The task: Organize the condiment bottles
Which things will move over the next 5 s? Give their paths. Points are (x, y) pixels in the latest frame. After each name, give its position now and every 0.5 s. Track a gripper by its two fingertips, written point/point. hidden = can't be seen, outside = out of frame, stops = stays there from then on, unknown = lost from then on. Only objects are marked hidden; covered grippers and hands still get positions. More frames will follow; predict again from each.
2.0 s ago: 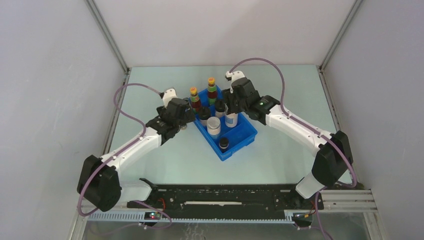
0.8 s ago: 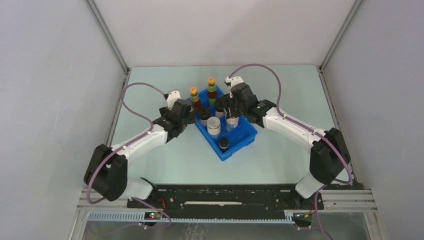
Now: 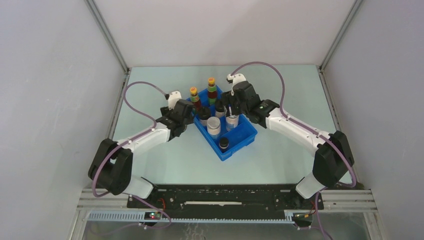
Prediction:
robot's left gripper: (171, 120)/(186, 116) (173, 119)/(183, 116) (173, 118)/(183, 115) (174, 117)/(183, 115) (175, 116)/(183, 114) (174, 112)/(181, 109) (170, 116)/(178, 114) (173, 129)/(182, 129) (177, 131)/(186, 132) (187, 131)/(196, 135) (203, 130)/(212, 135)
robot's right gripper: (224, 109)/(238, 104) (224, 108)/(238, 104) (224, 108)/(238, 104) (224, 108)/(238, 103) (225, 108)/(239, 103) (225, 107)/(239, 103) (229, 102)/(243, 98) (240, 95)/(254, 93) (243, 93)/(257, 92) (247, 91)/(262, 90) (253, 89)/(267, 89)

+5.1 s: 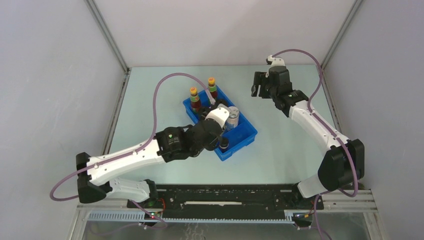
robot's left gripper: (209, 128)/(217, 133) (221, 126)/(229, 132) (233, 122)/(240, 129) (239, 121)/(247, 127) (238, 121)/(245, 127) (238, 121)/(245, 127) (240, 121)/(247, 126) (240, 121)/(246, 127) (240, 122)/(246, 127) (240, 125)/(246, 130) (240, 126)/(246, 131)
robot's right gripper: (253, 89)/(268, 89) (256, 88)/(270, 88) (263, 85)/(277, 87) (266, 83)/(280, 86) stops

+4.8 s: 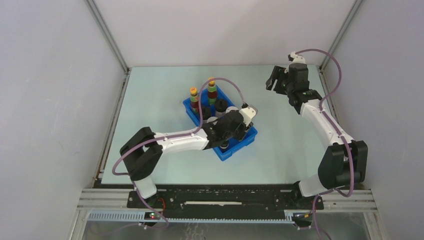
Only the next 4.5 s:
robot's left gripper: (240, 125)/(246, 131) (240, 126)/(246, 131) (240, 126)/(246, 132) (238, 125)/(248, 134) (237, 125)/(248, 134) (244, 119)/(256, 130) (171, 78)/(192, 80) (156, 87)/(173, 84) stops
robot's right gripper: (268, 82)/(281, 85) (268, 82)/(281, 85) (268, 82)/(282, 85) (268, 82)/(282, 85) (268, 82)/(282, 85) (269, 81)/(282, 84) (268, 77)/(284, 78) (272, 75)/(288, 76) (269, 74)/(286, 75) (272, 75)/(289, 76)

